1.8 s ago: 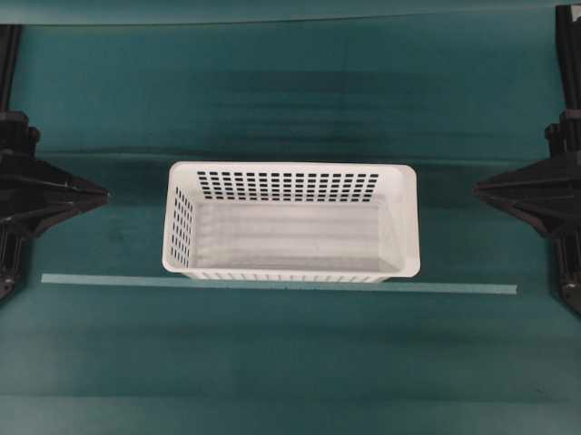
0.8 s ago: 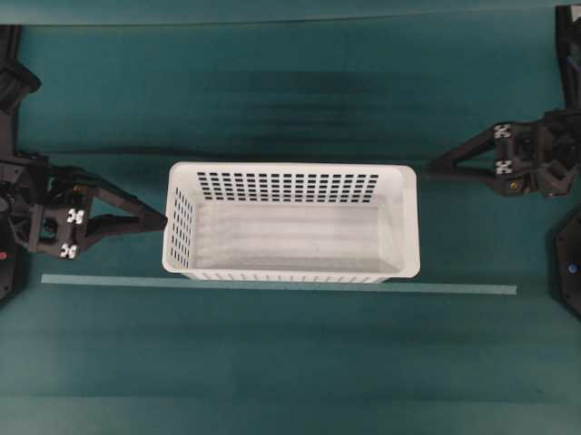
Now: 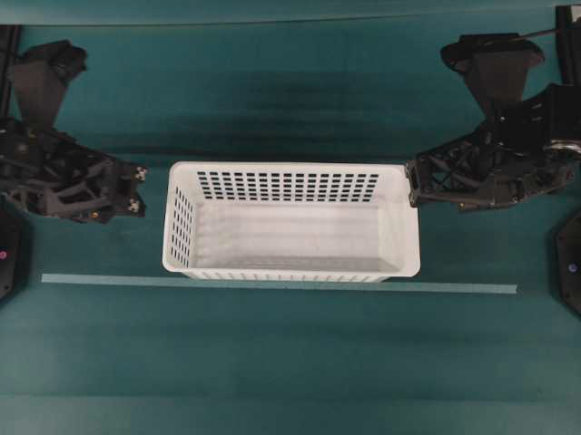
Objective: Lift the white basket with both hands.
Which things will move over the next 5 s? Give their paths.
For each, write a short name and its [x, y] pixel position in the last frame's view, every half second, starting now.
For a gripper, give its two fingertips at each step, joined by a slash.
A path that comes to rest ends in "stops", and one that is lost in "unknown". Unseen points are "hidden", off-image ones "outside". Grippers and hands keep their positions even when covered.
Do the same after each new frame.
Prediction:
white perforated plastic basket: [291, 222] [291, 222] [291, 222] [291, 222] [291, 222] [291, 222] [292, 222] [293, 223] [293, 222] [292, 210] [296, 186]
robot's left gripper: [153, 208]/[153, 208] [152, 210]/[154, 210] [133, 212]/[176, 214] [143, 220]/[197, 219] [169, 227]/[222, 225] [180, 231]/[232, 230] [186, 235]/[226, 235] [200, 236]/[206, 235] [201, 235]/[206, 235] [199, 225]/[204, 225] [182, 197]/[187, 196]
robot's right gripper: [446, 197]/[446, 197] [427, 200]/[427, 200] [393, 207]/[430, 204] [376, 212]/[436, 208] [355, 225]/[412, 224] [359, 233]/[415, 235] [369, 233]/[412, 236] [380, 234]/[392, 235] [380, 233]/[391, 234] [383, 221]/[395, 223] [403, 208]/[417, 209]

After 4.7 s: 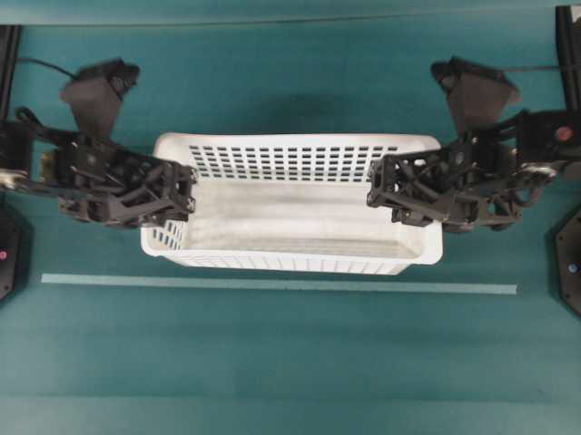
white perforated plastic basket: [292, 203] [298, 175] [303, 146] [305, 125] [304, 110] [304, 94] [301, 92] [300, 92] [290, 124] [290, 162] [288, 195]
robot's left gripper: [193, 215]/[197, 215] [180, 186]/[185, 186] [169, 153]/[174, 152] [168, 131]/[173, 130] [149, 116]/[155, 115] [146, 112]/[152, 112] [144, 108]/[150, 108] [149, 114]/[155, 113] [158, 147]/[164, 147] [173, 181]/[179, 182] [185, 203]/[190, 204]
robot's right gripper: [390, 216]/[403, 218] [408, 202]/[422, 203] [425, 169]/[441, 171] [449, 145]/[467, 146] [462, 138]/[482, 138] [450, 123]/[469, 123] [447, 124]/[466, 124] [445, 127]/[464, 125] [416, 156]/[432, 153] [401, 188]/[416, 186] [388, 218]/[401, 217]

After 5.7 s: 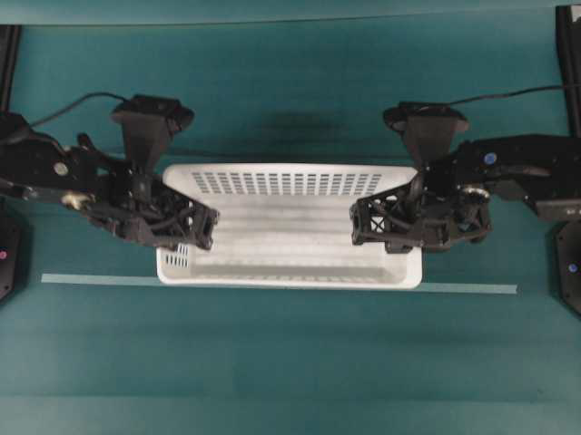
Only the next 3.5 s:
robot's left gripper: [195, 236]/[198, 237] [197, 237]/[201, 237] [200, 237]/[203, 238] [194, 233]/[220, 239] [183, 228]/[232, 240] [169, 222]/[219, 233] [145, 201]/[194, 212] [140, 178]/[163, 205]
robot's right gripper: [382, 250]/[394, 249] [381, 254]/[393, 253] [379, 253]/[390, 253] [367, 250]/[395, 249] [352, 238]/[404, 234] [370, 221]/[423, 220] [388, 189]/[436, 188] [402, 202]/[423, 168]

